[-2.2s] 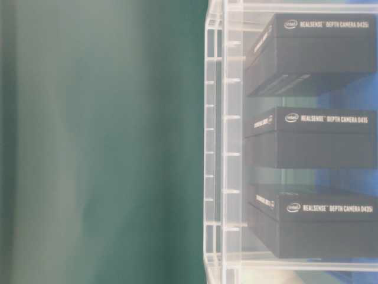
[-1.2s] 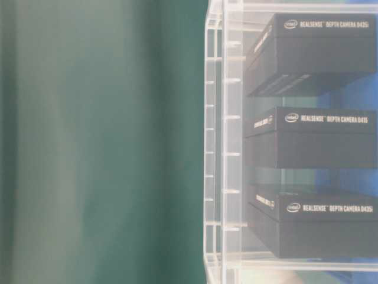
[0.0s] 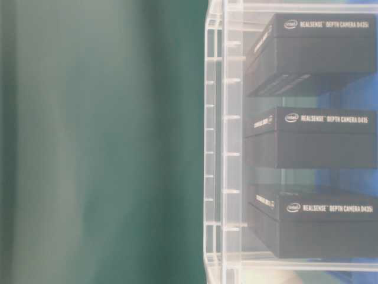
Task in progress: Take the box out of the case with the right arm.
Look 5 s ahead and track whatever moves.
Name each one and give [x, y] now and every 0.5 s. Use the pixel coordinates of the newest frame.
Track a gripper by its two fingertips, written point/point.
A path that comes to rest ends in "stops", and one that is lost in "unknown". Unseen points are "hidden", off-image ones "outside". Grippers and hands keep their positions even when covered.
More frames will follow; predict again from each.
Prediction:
robot's right gripper: outside outside outside outside outside outside outside outside [167, 85]/[172, 17] [179, 171]/[186, 103] [178, 176]/[185, 108]

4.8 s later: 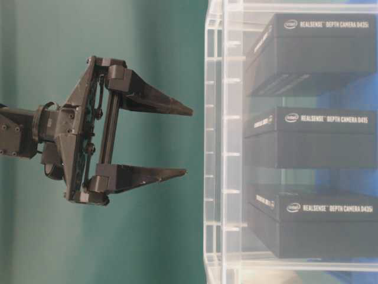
black RealSense D415 box: [309, 138] [309, 138] [309, 138] [309, 138] [309, 138] [309, 138] [309, 139] [310, 139] [309, 139] [269, 137] [182, 136]
robot's right gripper: [177, 176]/[185, 108] [178, 176]/[186, 109] [180, 177]/[187, 109] [182, 177]/[189, 109] [223, 182]/[224, 115] [247, 178]/[247, 111] [276, 180]/[276, 111] [283, 180]/[284, 112] [284, 169]/[285, 118] [253, 162]/[252, 111] [142, 162]/[142, 112]

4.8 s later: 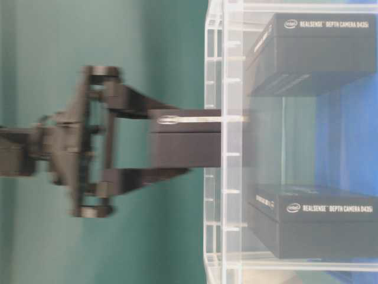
black RealSense D415 box: [202, 138] [147, 132] [124, 129] [125, 129] [125, 127] [122, 124] [106, 115] [91, 104] [81, 79] [180, 70] [361, 81]
robot's right gripper: [180, 167]/[181, 117] [114, 158]/[116, 108] [114, 157]/[115, 107] [114, 157]/[115, 107] [114, 157]/[115, 107] [115, 152]/[114, 102] [108, 156]/[108, 100] [81, 152]/[82, 73] [58, 135]/[63, 36] [135, 167]/[139, 68] [330, 150]/[329, 49]

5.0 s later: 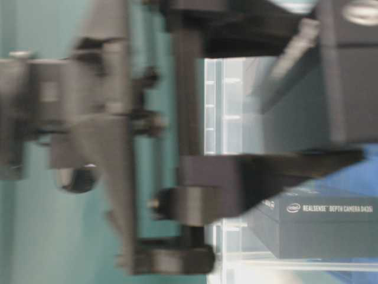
black RealSense D415 box: [363, 82] [366, 104] [367, 121] stops
robot's right gripper: [332, 150]/[331, 49] outside outside [371, 166]/[377, 26] [292, 145]/[293, 11] [255, 5]/outside outside outside outside outside outside

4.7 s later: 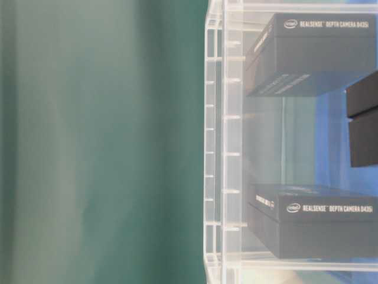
robot's right gripper: outside outside [183, 58]/outside [190, 185]/[199, 118] [208, 248]/[222, 181] [209, 248]/[223, 179] [209, 249]/[223, 177] [209, 249]/[223, 177] [208, 252]/[223, 180] [211, 252]/[226, 180] [240, 252]/[250, 180]

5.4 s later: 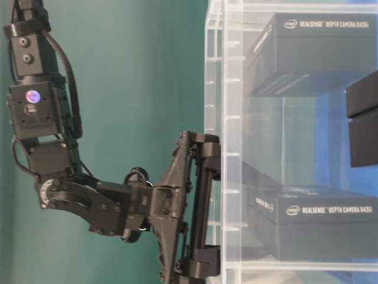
black RealSense D435i box: [311, 222] [312, 221] [312, 221] [305, 222] [272, 224] [180, 219] [156, 216] stops
robot's right gripper: [264, 256]/[273, 184] [279, 254]/[286, 181] [283, 249]/[290, 183] [284, 244]/[291, 189] [247, 245]/[254, 191] [140, 235]/[150, 184] [135, 234]/[145, 183] stops

